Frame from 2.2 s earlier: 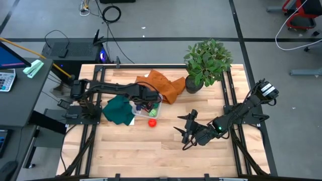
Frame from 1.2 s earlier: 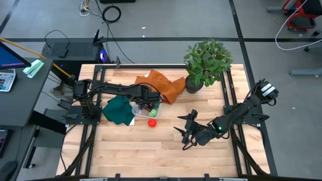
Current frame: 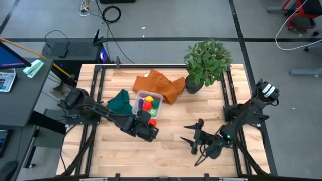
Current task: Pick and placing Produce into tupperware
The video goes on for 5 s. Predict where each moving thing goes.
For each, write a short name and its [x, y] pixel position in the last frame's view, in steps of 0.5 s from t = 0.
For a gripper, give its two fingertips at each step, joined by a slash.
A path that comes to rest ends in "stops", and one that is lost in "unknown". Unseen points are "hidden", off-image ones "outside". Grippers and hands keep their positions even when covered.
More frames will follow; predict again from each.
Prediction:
red toy tomato: [152, 123] [153, 123] [153, 123] [153, 123] [154, 123] [155, 123] [155, 123] [155, 123] [155, 123] [157, 128] [160, 125]
left gripper: [144, 121]/[154, 127] [148, 122]/[157, 128] [147, 122]/[157, 128] [147, 122]/[157, 128] [148, 122]/[158, 128] [150, 123]/[159, 128] [150, 122]/[160, 126] [150, 122]/[160, 126] [151, 122]/[160, 125] [153, 127]/[162, 130] [156, 123]/[165, 127]

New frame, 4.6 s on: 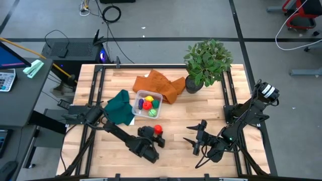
red toy tomato: [158, 130] [160, 124] [155, 111] hidden hidden hidden hidden hidden hidden hidden hidden
left gripper: [154, 129]/[163, 131] [156, 122]/[165, 126] [151, 109]/[159, 114] [145, 105]/[154, 109] [141, 106]/[149, 110] stops
right gripper: [186, 127]/[183, 137] [186, 128]/[182, 138] [182, 129]/[180, 140] [180, 129]/[178, 140] [180, 129]/[177, 140] [179, 129]/[177, 140] [175, 126]/[172, 137] [172, 119]/[170, 129] [172, 110]/[171, 120] [172, 106]/[171, 115] [171, 105]/[170, 114]

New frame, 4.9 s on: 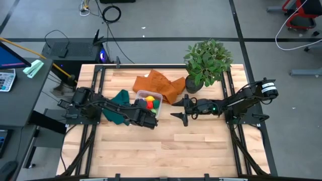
left gripper: [141, 107]/[149, 111] [141, 107]/[149, 111] [140, 107]/[149, 111] [140, 106]/[150, 111] [138, 106]/[150, 111] [138, 110]/[150, 117] [135, 108]/[145, 115] [134, 104]/[143, 112] stops
right gripper: [171, 105]/[170, 114] [171, 105]/[170, 114] [171, 105]/[170, 114] [171, 105]/[170, 114] [171, 105]/[170, 115] [175, 109]/[174, 119] [189, 108]/[190, 118] [196, 104]/[197, 115] [196, 100]/[197, 111] [197, 97]/[198, 107] [200, 96]/[201, 106]

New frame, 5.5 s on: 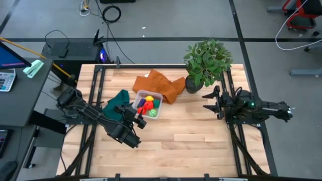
left gripper: [134, 102]/[143, 110] [134, 102]/[143, 110] [134, 102]/[143, 110] [134, 102]/[143, 110] [134, 102]/[143, 110] [132, 102]/[141, 109] [134, 103]/[138, 107] [136, 104]/[139, 107] [139, 104]/[140, 107] [141, 105]/[141, 107] [137, 102]/[137, 104]
right gripper: [202, 97]/[203, 106] [201, 97]/[202, 106] [200, 100]/[201, 108] [200, 103]/[201, 110] stops

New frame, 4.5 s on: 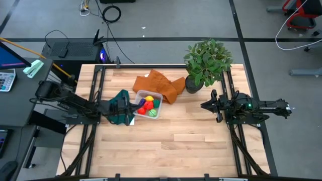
left gripper: [141, 105]/[141, 107] [137, 102]/[137, 104] [132, 99]/[132, 101] [127, 96]/[127, 98] [122, 94]/[122, 96] [121, 95]/[121, 96] [123, 97]/[123, 99] [124, 104]/[124, 106] [125, 104]/[124, 109] stops

